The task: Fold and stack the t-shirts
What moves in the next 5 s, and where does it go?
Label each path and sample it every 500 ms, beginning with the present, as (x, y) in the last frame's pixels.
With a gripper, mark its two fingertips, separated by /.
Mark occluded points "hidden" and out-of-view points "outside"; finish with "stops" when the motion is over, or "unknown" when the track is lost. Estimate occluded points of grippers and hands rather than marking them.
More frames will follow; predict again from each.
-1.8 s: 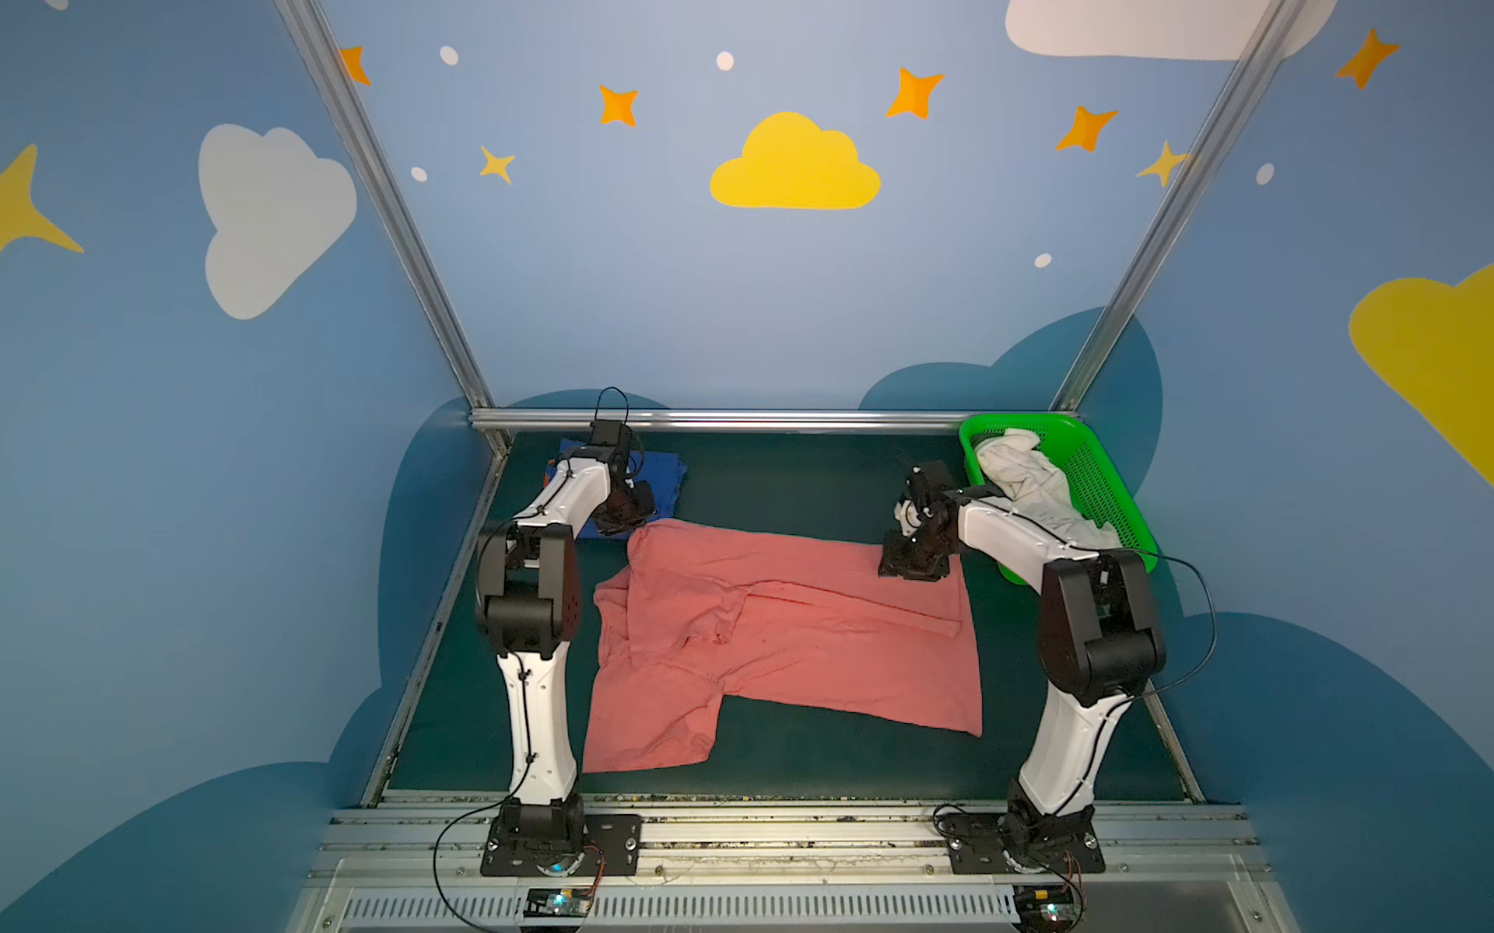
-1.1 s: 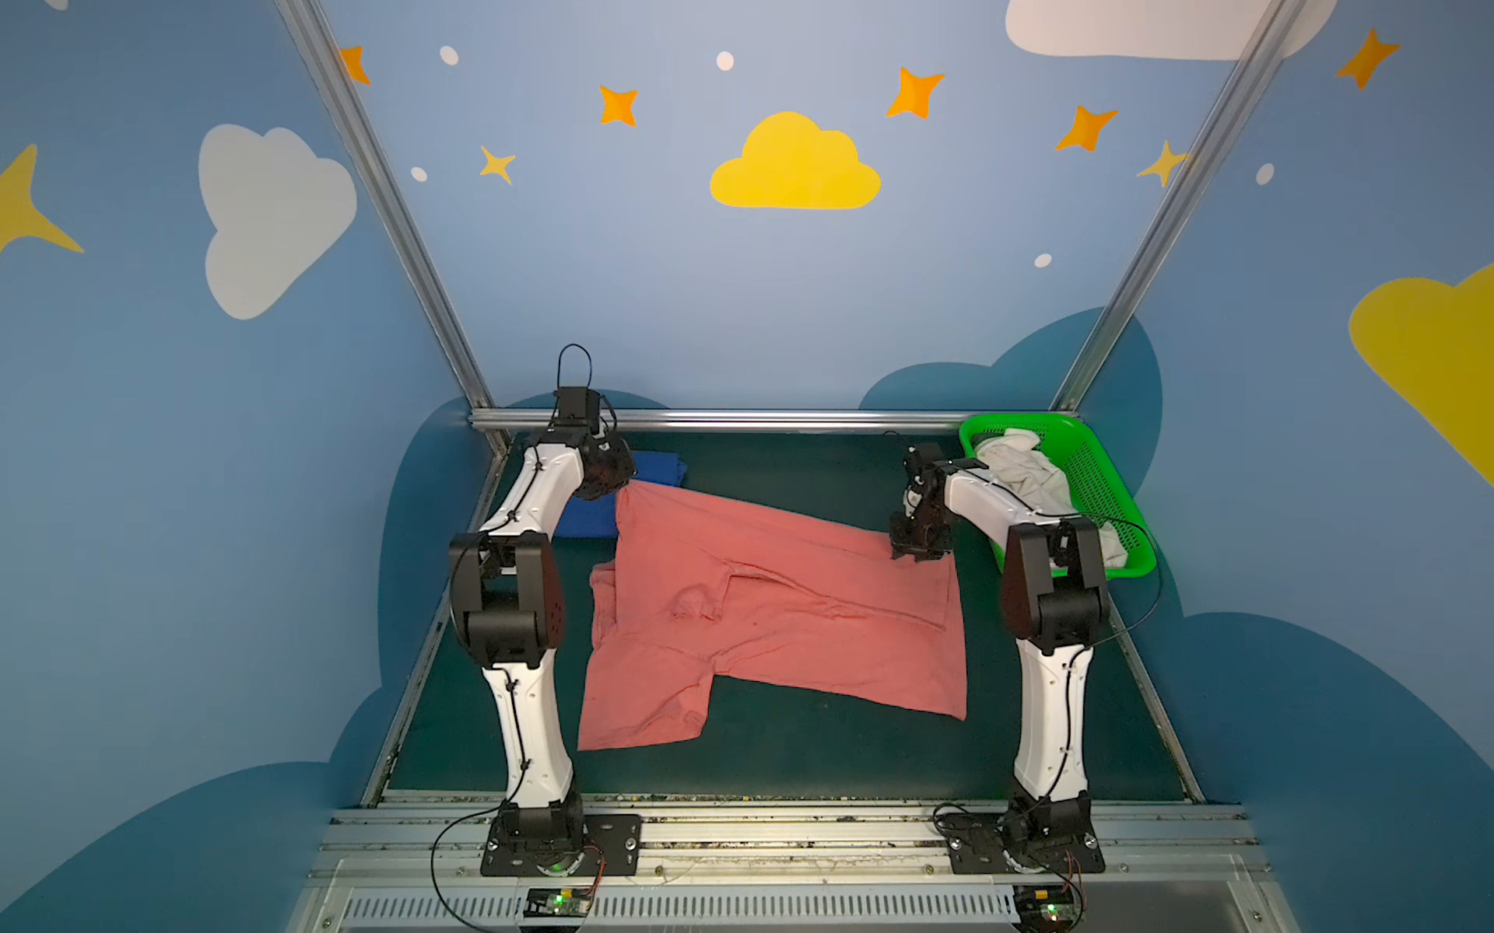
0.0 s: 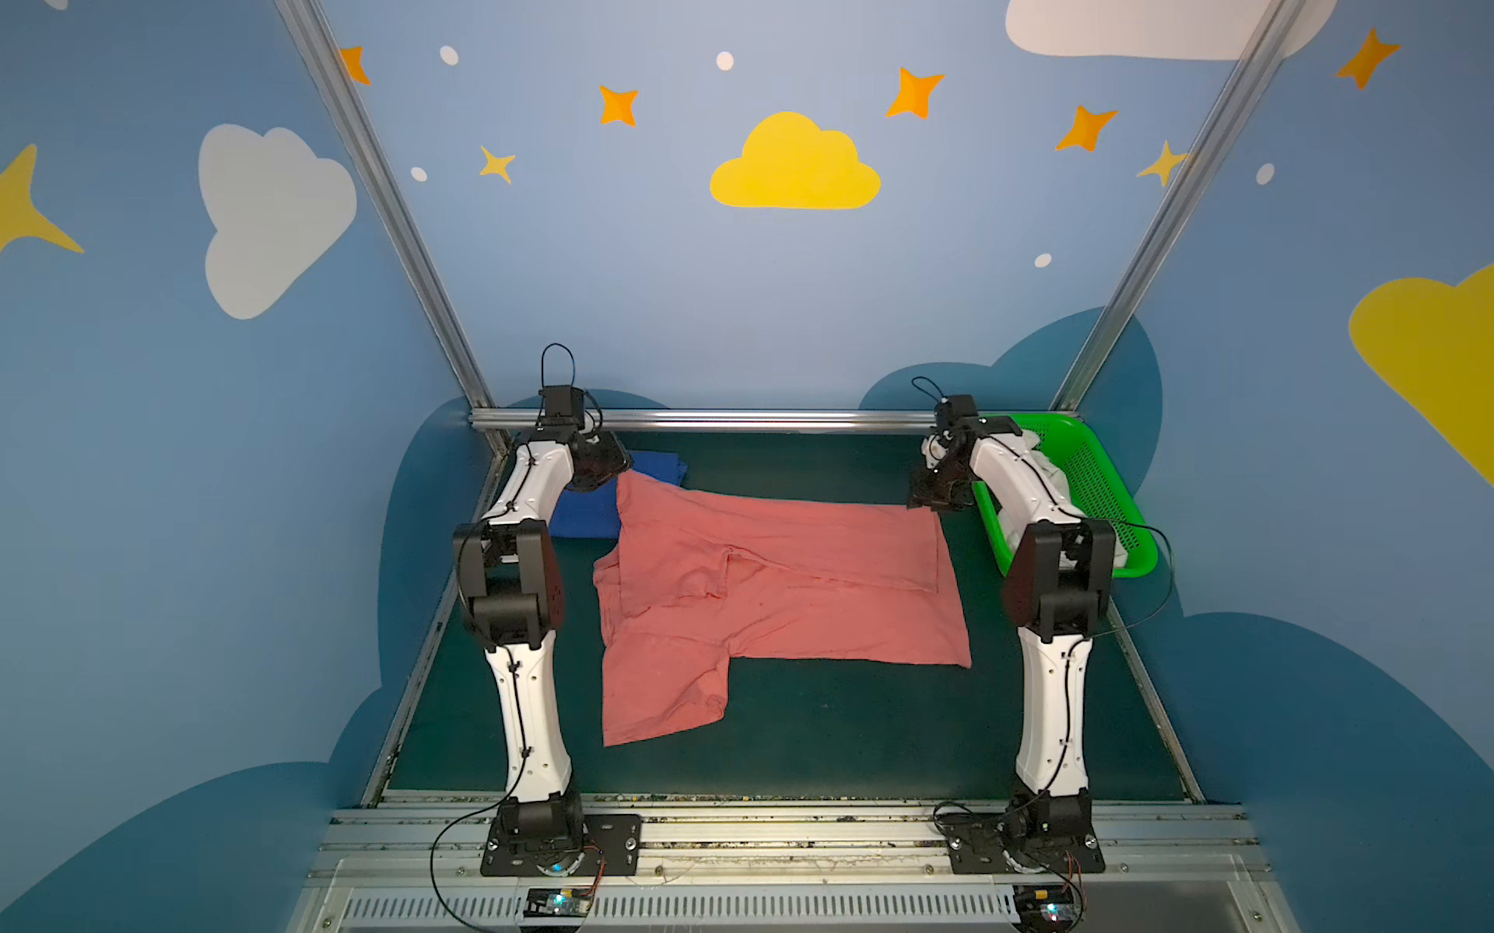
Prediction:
robot's left gripper: (610, 472)/(631, 461) (612, 489)/(642, 473) (621, 492)/(644, 481) (619, 494)/(642, 484) (629, 490)/(633, 488) (629, 490)/(629, 490) (606, 491)/(648, 475) (571, 508)/(615, 491) (602, 673)/(644, 651) (598, 745)/(622, 728) (605, 745)/(620, 733)
robot's right gripper: (909, 504)/(931, 507) (928, 522)/(950, 526) (927, 522)/(940, 526) (926, 529)/(934, 532) (931, 524)/(932, 524) (938, 499)/(938, 499) (927, 515)/(949, 519) (931, 501)/(960, 504) (928, 581)/(962, 587) stops

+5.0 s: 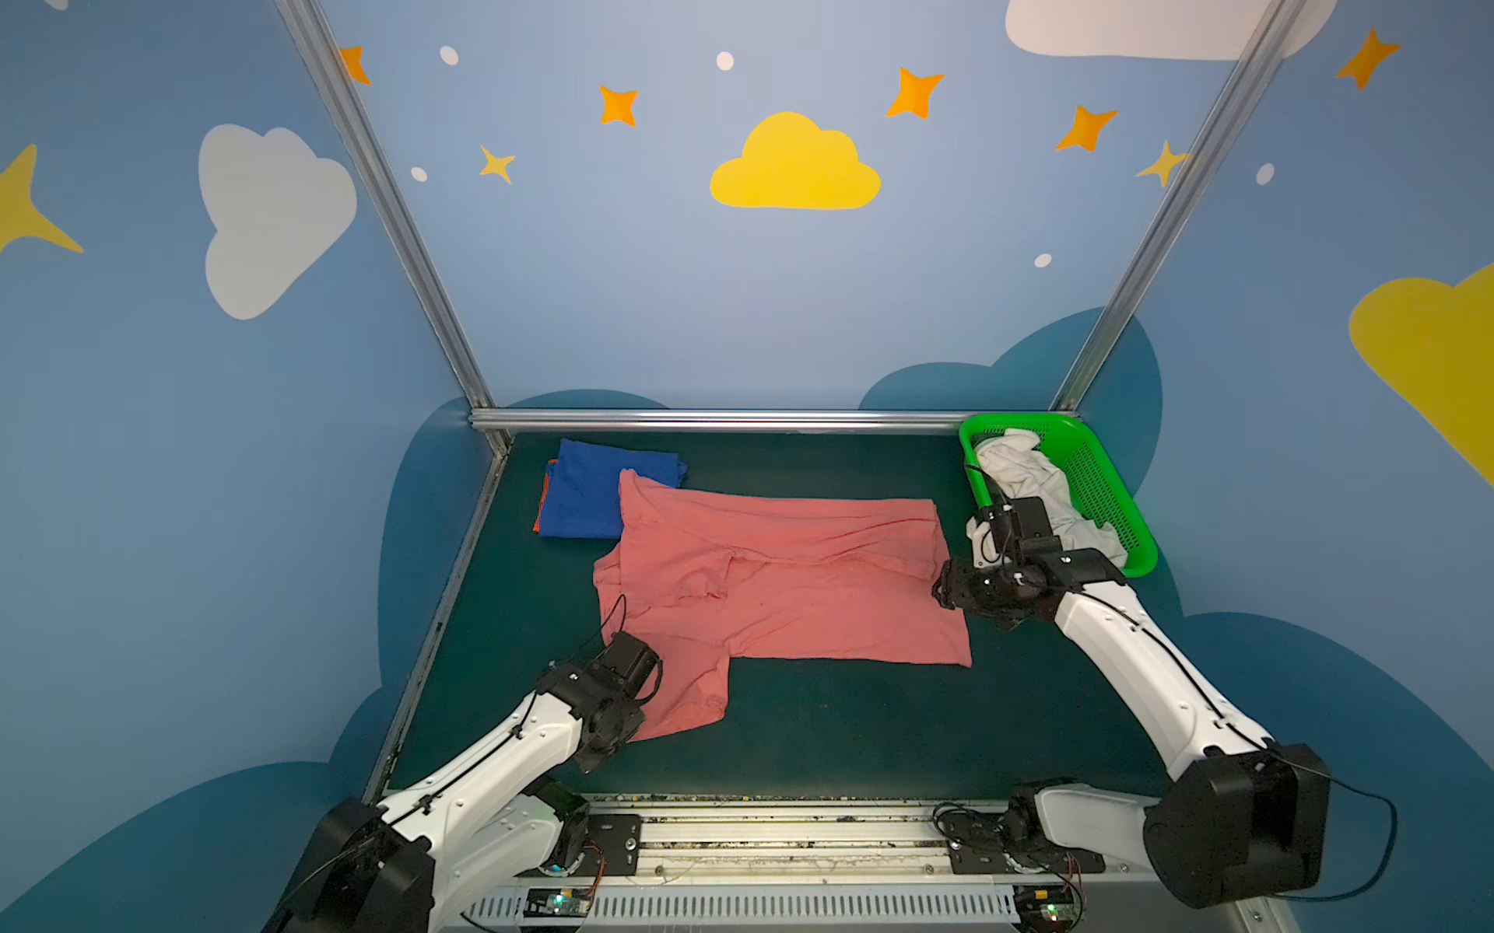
pink t-shirt: (768, 588) (768, 588) (768, 585) (768, 585) (768, 583) (769, 572) (773, 553) stops
robot's left gripper: (605, 745)/(620, 733) (619, 717)/(619, 717) (618, 685)/(618, 685) (618, 680)/(618, 680) (616, 668)/(616, 668) (606, 620)/(606, 619) (601, 545)/(602, 545) (611, 508)/(611, 507) (603, 516)/(616, 511) (590, 513)/(627, 498) (657, 564)/(685, 552)
robot's right gripper: (935, 589)/(969, 596) (953, 617)/(988, 626) (964, 653)/(986, 661) (957, 657)/(979, 666) (962, 659)/(963, 659) (965, 604)/(965, 604) (958, 557)/(958, 557) (948, 537)/(948, 537) (935, 525)/(948, 528) (931, 512)/(951, 518) (922, 529)/(942, 535)

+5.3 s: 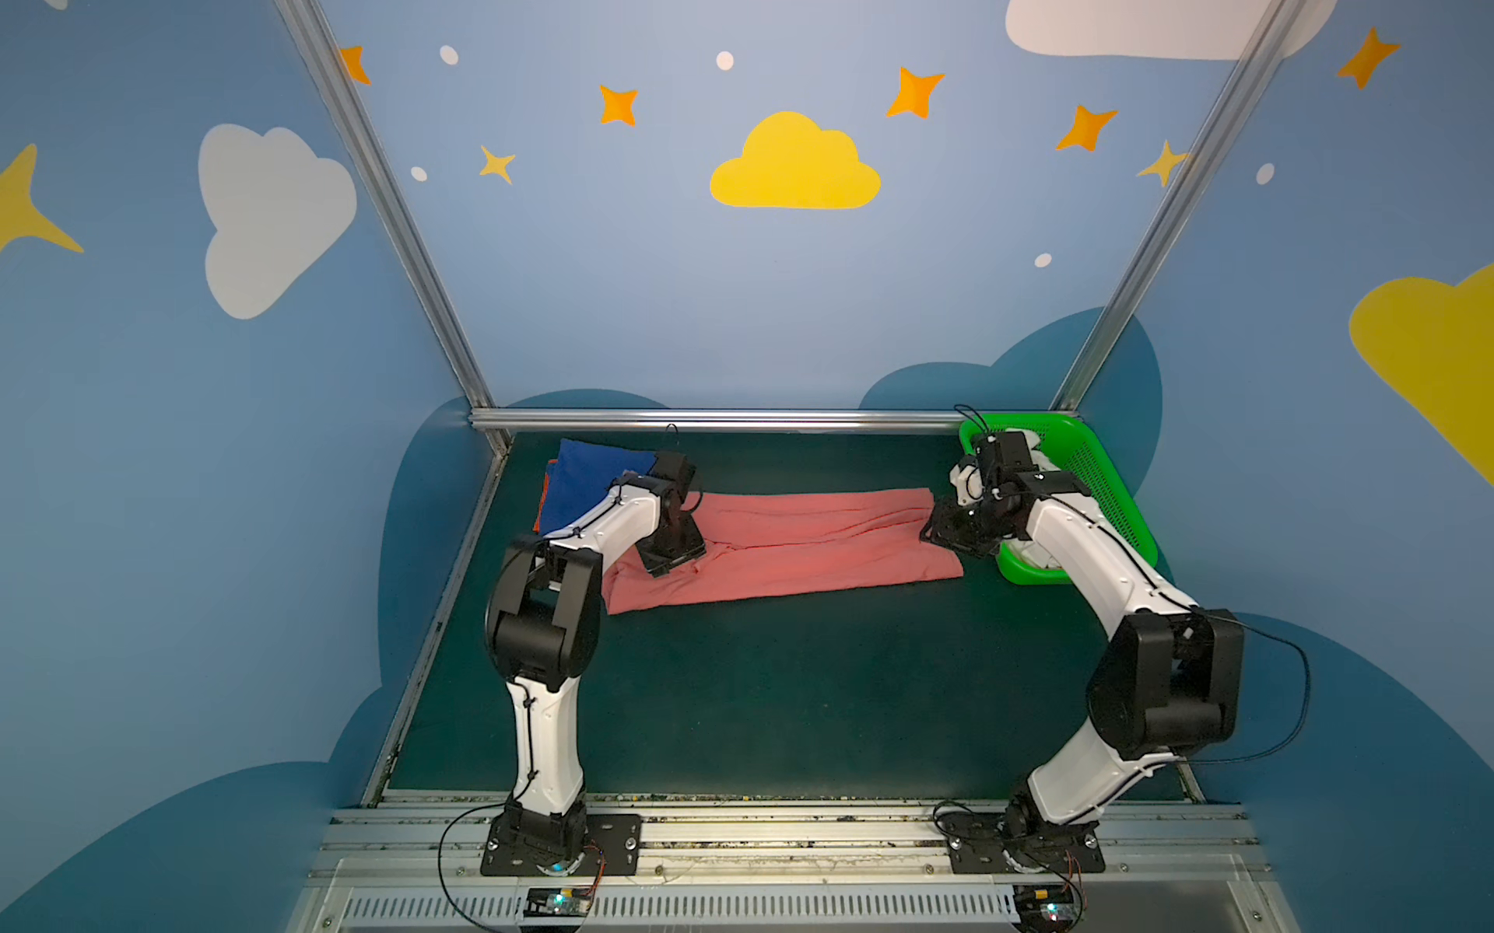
robot's left gripper: (670, 568)/(695, 558) (685, 562)/(692, 559) (686, 567)/(712, 557) (693, 567)/(709, 562) (698, 553)/(699, 553) (711, 519)/(711, 519) (713, 508)/(723, 512) (694, 466)/(735, 476) (674, 499)/(682, 498) (670, 544)/(672, 543) (679, 505)/(683, 505)
robot's right gripper: (921, 535)/(940, 542) (918, 545)/(937, 552) (919, 548)/(938, 554) (918, 551)/(936, 558) (918, 551)/(936, 558) (917, 553)/(935, 560) (914, 560)/(932, 567) (906, 562)/(924, 568) (903, 561)/(921, 567) (901, 559)/(919, 566) (898, 550)/(916, 556)

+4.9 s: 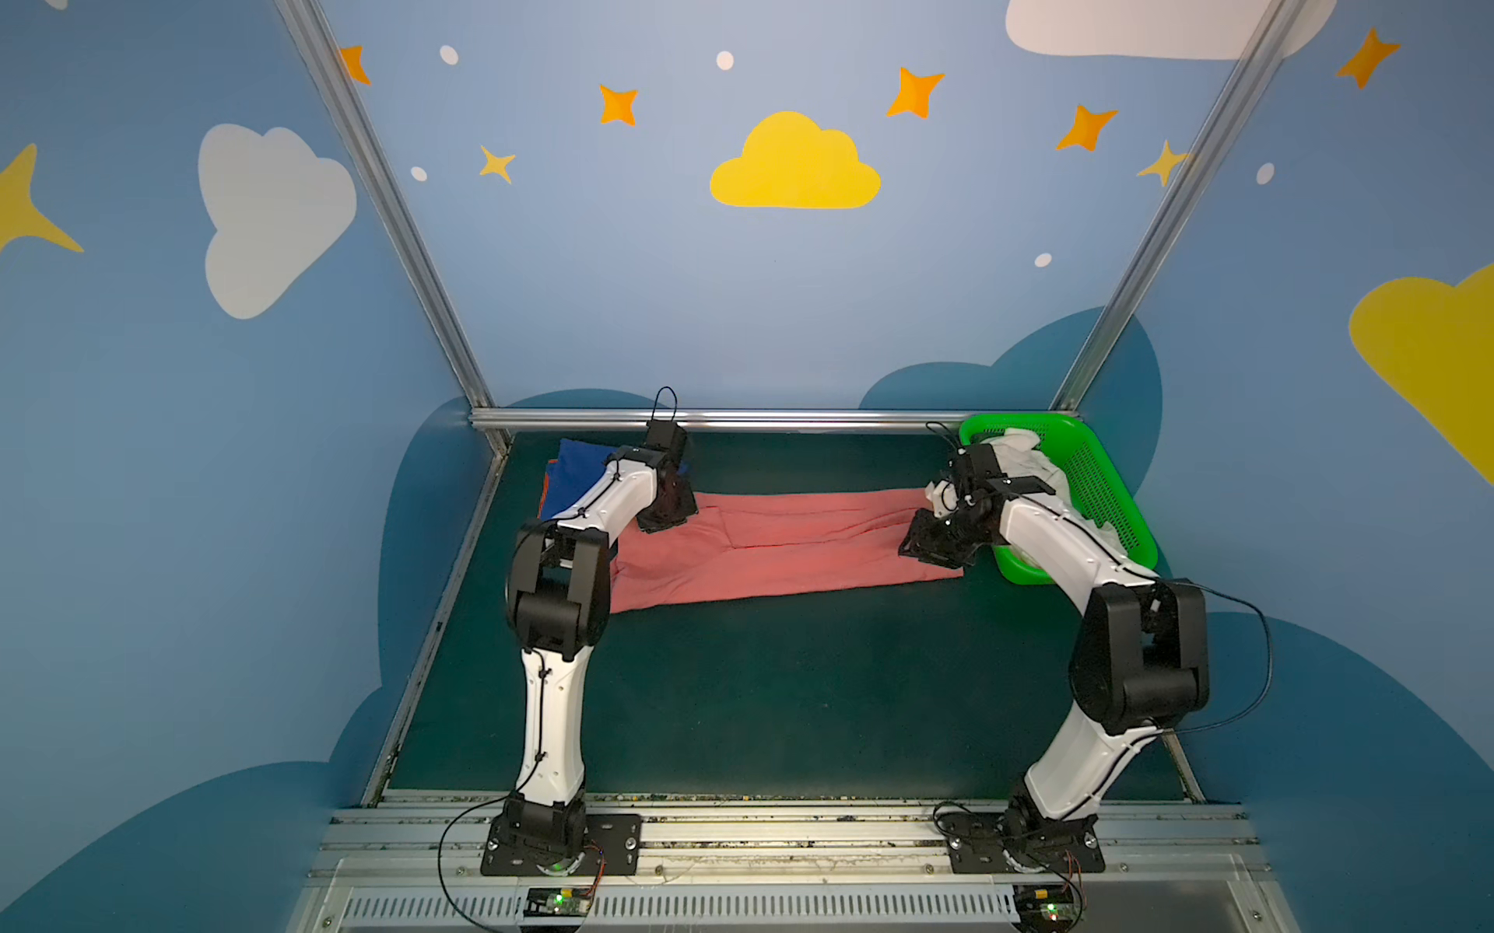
pink t-shirt: (773, 546) (773, 546) (773, 546) (773, 546) (773, 546) (773, 546) (776, 551) (794, 572) (831, 597) (860, 606) (857, 608)
robot's left gripper: (675, 521)/(679, 520) (689, 485)/(693, 484) (658, 480)/(658, 480) (651, 539)/(651, 539) (658, 509)/(658, 509) (663, 504)/(663, 504) (666, 501)/(666, 501) (680, 539)/(681, 539) (723, 576)/(723, 576) (760, 535)/(760, 535) (775, 503)/(775, 503)
robot's right gripper: (899, 551)/(917, 557) (895, 537)/(912, 542) (884, 530)/(902, 535) (881, 536)/(899, 541) (883, 539)/(901, 543) (873, 528)/(891, 531) (873, 536)/(892, 538) (900, 586)/(920, 589) (938, 634)/(961, 639) (941, 658)/(964, 664) (881, 676)/(903, 682)

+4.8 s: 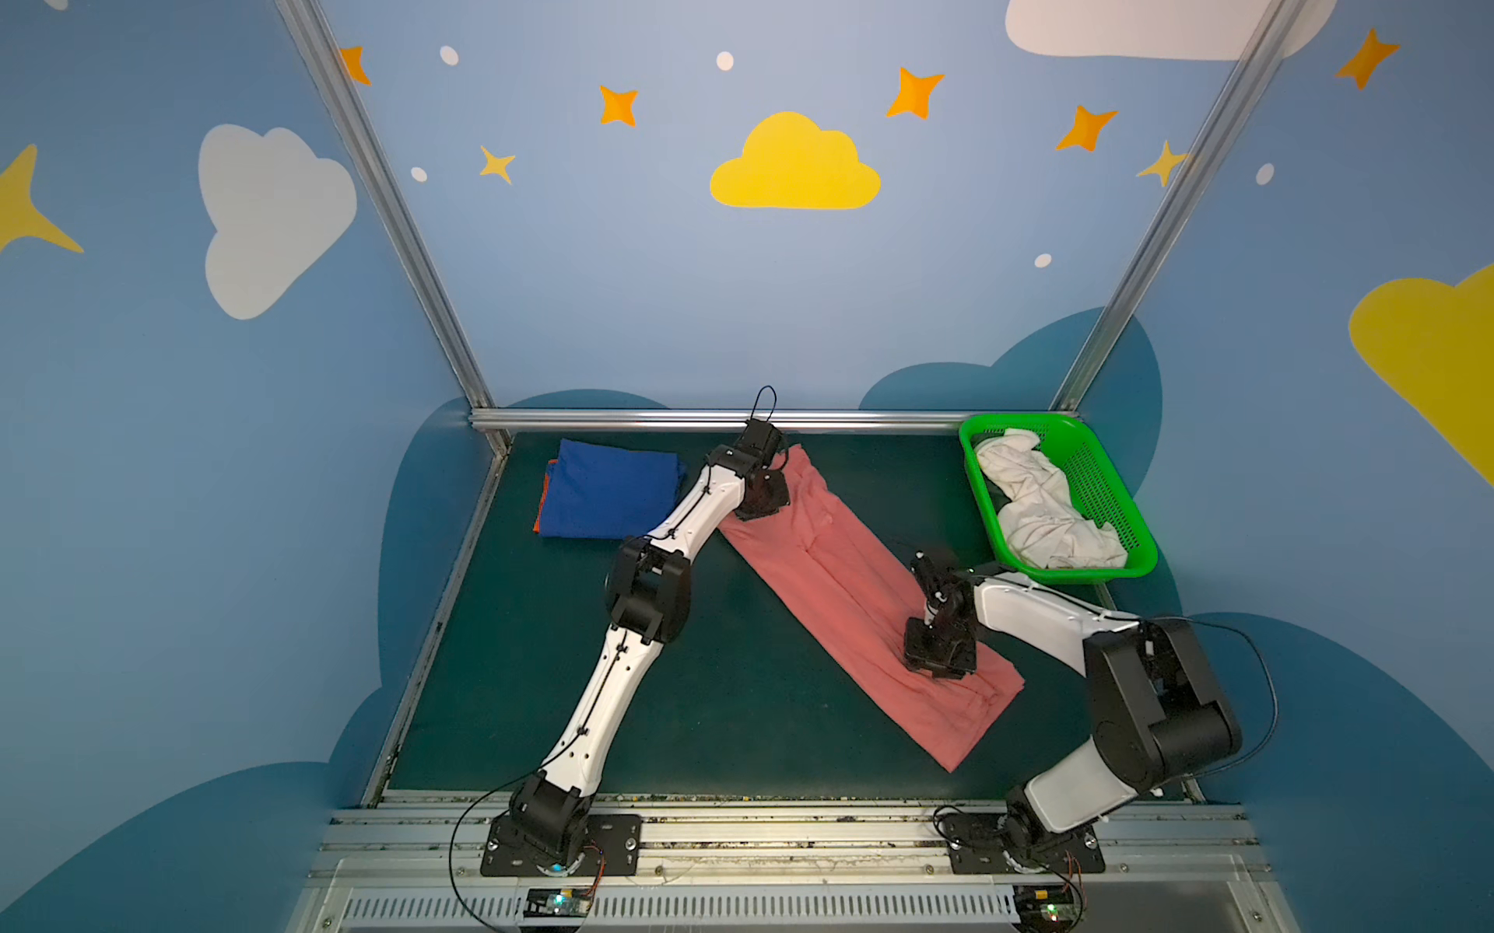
pink t-shirt: (866, 604) (839, 616) (811, 627) (805, 630) (805, 630) (805, 630) (811, 622) (819, 611) stops
robot's left gripper: (774, 507)/(774, 507) (781, 491)/(781, 491) (788, 473)/(788, 473) (778, 470)/(793, 463) (762, 467)/(793, 460) (716, 556)/(733, 554) (709, 597)/(726, 596) (701, 657)/(734, 657) (740, 731)/(780, 737) (769, 761)/(795, 767) (769, 758)/(806, 766)
robot's right gripper: (908, 669)/(930, 675) (818, 694)/(842, 700) (790, 710)/(820, 716) (822, 670)/(855, 677) (838, 643)/(839, 643) (788, 542)/(792, 543) (811, 530)/(811, 530) (821, 522)/(828, 525) (842, 542)/(862, 545) (893, 700)/(918, 703) (889, 727)/(919, 733)

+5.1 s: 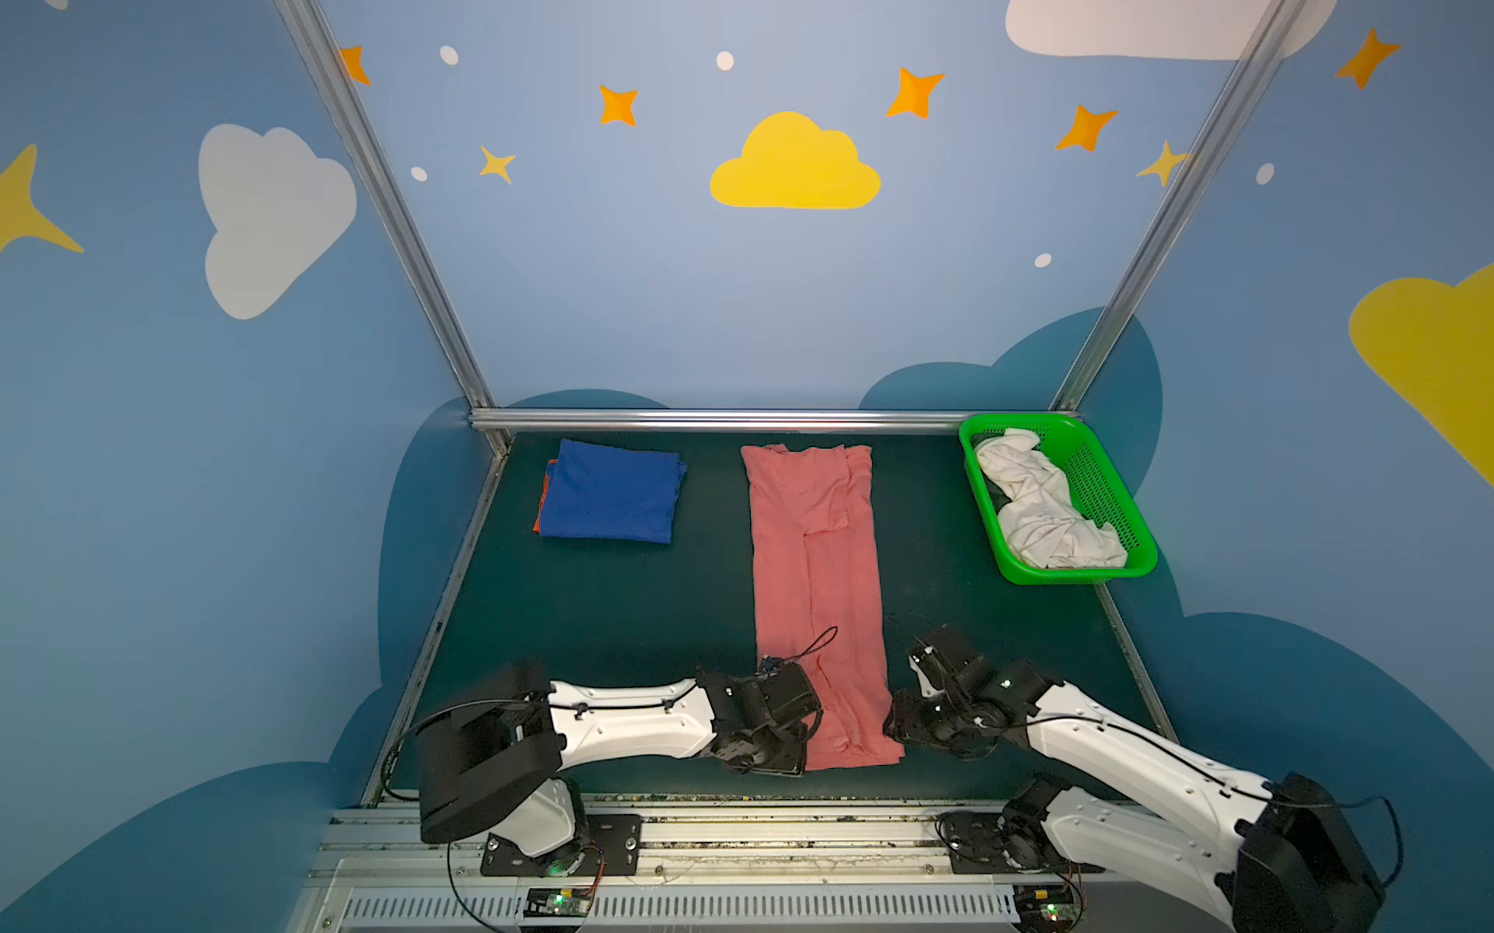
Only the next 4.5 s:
pink t-shirt: (819, 611) (819, 611) (819, 611) (819, 604) (819, 578) (817, 551) (816, 541) stops
robot's left gripper: (768, 759)/(805, 766) (759, 759)/(781, 762) (765, 761)/(765, 761) (760, 753)/(760, 753) (758, 669)/(759, 669) (756, 589)/(756, 589) (756, 544)/(756, 544) (763, 528)/(763, 528) (753, 529)/(764, 526) (737, 522)/(775, 511)
robot's right gripper: (885, 729)/(917, 735) (883, 746)/(909, 751) (893, 752)/(896, 752) (898, 749)/(899, 749) (895, 672)/(896, 672) (887, 589)/(887, 589) (874, 539)/(874, 539) (870, 529)/(870, 529) (866, 534)/(870, 535) (863, 520)/(883, 530)

